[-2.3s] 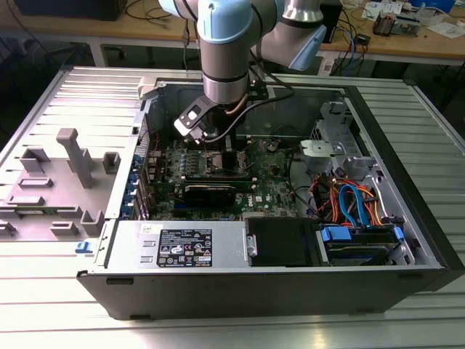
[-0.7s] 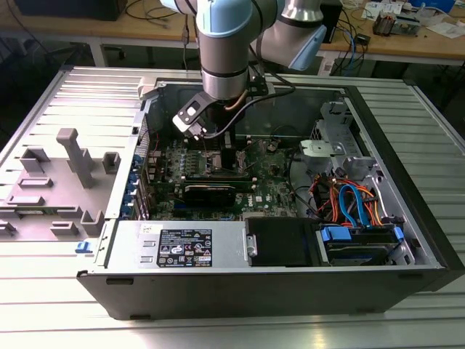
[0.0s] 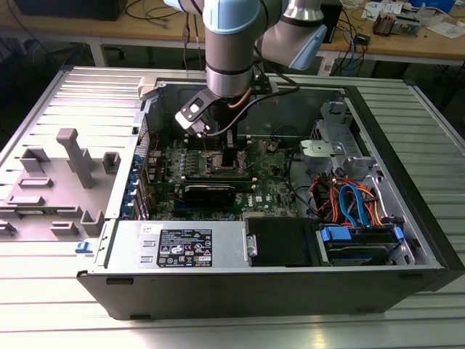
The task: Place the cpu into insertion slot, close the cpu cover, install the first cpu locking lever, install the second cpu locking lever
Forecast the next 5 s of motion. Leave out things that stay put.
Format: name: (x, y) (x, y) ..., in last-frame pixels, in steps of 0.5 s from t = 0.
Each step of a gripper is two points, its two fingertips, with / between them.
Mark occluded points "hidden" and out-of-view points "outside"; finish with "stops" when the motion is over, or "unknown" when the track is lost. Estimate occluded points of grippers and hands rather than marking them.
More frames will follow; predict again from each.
gripper: (227, 165)/(226, 151) (226, 158)/(226, 157) (226, 157)/(226, 157) (225, 157)/(225, 157) (225, 157)/(225, 156) (225, 156)/(225, 156) (225, 153)/(225, 153) (225, 153)/(225, 152) (225, 153)/(225, 152) (226, 153)/(226, 152) (229, 153)/(229, 152)

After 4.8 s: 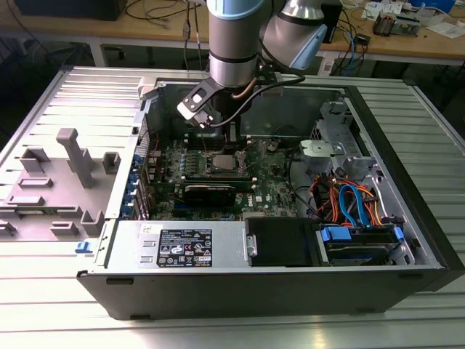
gripper: (229, 153)/(229, 152) (229, 152)/(229, 152) (229, 151)/(229, 151) (229, 151)/(229, 151) (230, 151)/(230, 151) (231, 150)/(231, 150) (231, 147)/(231, 147) (231, 145)/(231, 145) (231, 145)/(231, 144) (234, 145)/(234, 144) (237, 145)/(237, 144)

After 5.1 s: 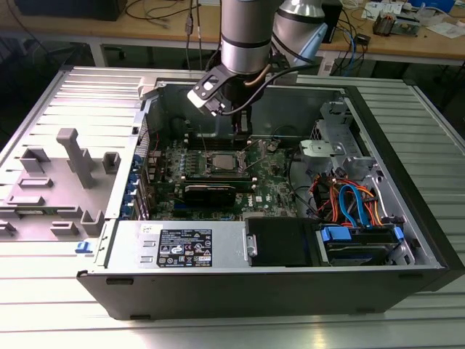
gripper: (238, 145)/(238, 144) (241, 145)/(241, 145) (242, 144)/(242, 144) (242, 143)/(242, 142) (242, 142)/(242, 141) (244, 142)/(244, 141) (247, 142)/(247, 141) (250, 142)/(249, 142) (252, 142)/(252, 142) (254, 142)/(254, 142) (257, 142)/(257, 142)

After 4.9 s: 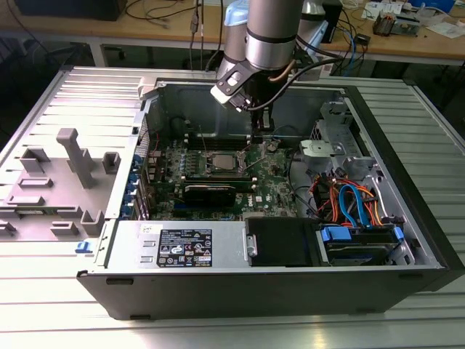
gripper: (256, 142)/(256, 142) (260, 142)/(259, 142) (265, 142)/(265, 142) (266, 142)/(266, 142) (267, 142)/(267, 142) (267, 142)/(267, 142) (268, 142)/(268, 142) (271, 142)/(271, 142) stops

